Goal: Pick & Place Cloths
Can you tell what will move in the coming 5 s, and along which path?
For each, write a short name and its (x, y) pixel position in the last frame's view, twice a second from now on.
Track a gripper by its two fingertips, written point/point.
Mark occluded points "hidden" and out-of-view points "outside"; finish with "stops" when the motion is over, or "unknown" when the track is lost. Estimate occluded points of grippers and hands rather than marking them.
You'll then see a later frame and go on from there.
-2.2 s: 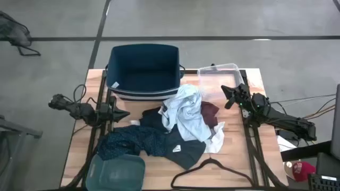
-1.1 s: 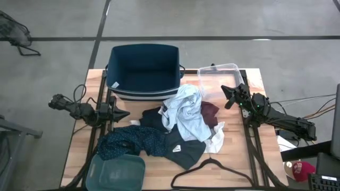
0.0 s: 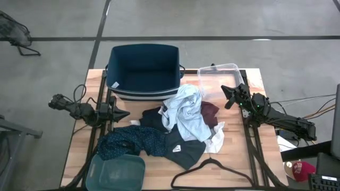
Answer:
light blue shirt: (186, 112) (186, 112) (186, 112) (186, 112) (186, 112) (186, 112) (186, 112) (186, 115) (176, 100) (166, 85) (160, 75)
robot's right gripper: (221, 86)/(221, 86) (220, 92)/(220, 92) (214, 107)/(214, 107) (199, 111)/(198, 108) (189, 118)/(190, 109) (184, 120)/(186, 109) (184, 114)/(185, 110) (184, 111)/(184, 111) (172, 96)/(172, 96) (167, 59)/(167, 59) (169, 25)/(169, 25)

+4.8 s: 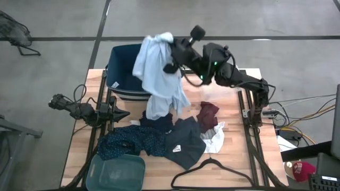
light blue shirt: (160, 76) (161, 74) (162, 81) (164, 91) (163, 94) (161, 93) (161, 93) (161, 93) (161, 93) (159, 92) (156, 93)
robot's right gripper: (168, 35)/(168, 35) (162, 27)/(162, 27) (158, 52)/(158, 52) (158, 59)/(160, 53) (161, 81)/(163, 71) (171, 108)/(171, 100) (177, 117)/(179, 110) (178, 110)/(183, 103) (169, 107)/(176, 97) (170, 101)/(171, 99) (163, 107)/(163, 107)

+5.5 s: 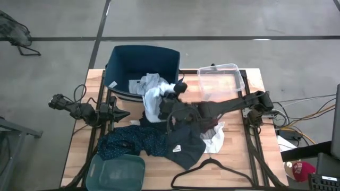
light blue shirt: (152, 94) (152, 89) (159, 68) (155, 74) (152, 80) (153, 83) (155, 81) stops
robot's right gripper: (161, 90)/(161, 89) (162, 54)/(162, 54) (168, 30)/(168, 30) (157, 50)/(158, 50) (161, 72)/(163, 67) (165, 89)/(167, 79) (167, 93)/(169, 84) (167, 89)/(169, 81) (166, 102)/(167, 92) (163, 137)/(161, 126) (166, 145)/(164, 135)

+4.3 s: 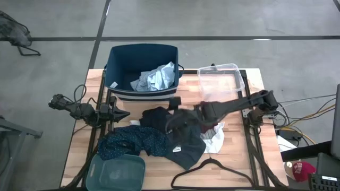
robot's left gripper: (130, 114)/(130, 114) (130, 114)/(130, 114) (130, 114)/(130, 114) (130, 114)/(130, 114) (129, 111)/(129, 112) (132, 115)/(132, 116) (150, 126)/(149, 134) (154, 139)/(153, 149) (151, 138)/(151, 147) (153, 137)/(152, 147) (148, 129)/(148, 138)
robot's right gripper: (164, 123)/(163, 112) (165, 145)/(163, 133) (166, 143)/(166, 141) (172, 139)/(172, 139) (194, 128)/(194, 128) (200, 126)/(200, 126) (199, 128)/(199, 128) (198, 127)/(198, 127) stops

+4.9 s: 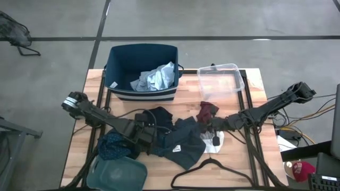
navy dotted shirt: (129, 143) (129, 143) (128, 143) (126, 142) (124, 139) (131, 119) (138, 98) (139, 99) (140, 105) stops
robot's left gripper: (148, 127)/(148, 137) (149, 132)/(149, 141) (151, 135)/(151, 142) (150, 137)/(150, 138) (148, 118)/(148, 119) (141, 78)/(142, 79) (122, 47)/(123, 48) (131, 57)/(132, 58) (126, 54)/(132, 60) (125, 72)/(133, 80) (130, 106)/(137, 115)

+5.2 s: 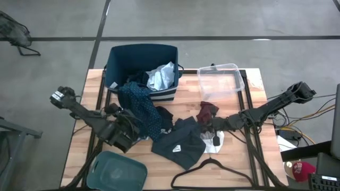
navy dotted shirt: (140, 108) (140, 108) (140, 107) (141, 107) (143, 104) (149, 92) (141, 75) (128, 66) (135, 75) (135, 78) (135, 78)
robot's left gripper: (129, 108)/(137, 116) (133, 109)/(141, 115) (137, 106)/(143, 111) (142, 109)/(142, 109) (148, 102)/(149, 102) (135, 68)/(135, 69) (119, 45)/(119, 45) (128, 44)/(129, 45) (134, 57)/(138, 60) (130, 63)/(137, 70) (130, 78)/(134, 86)

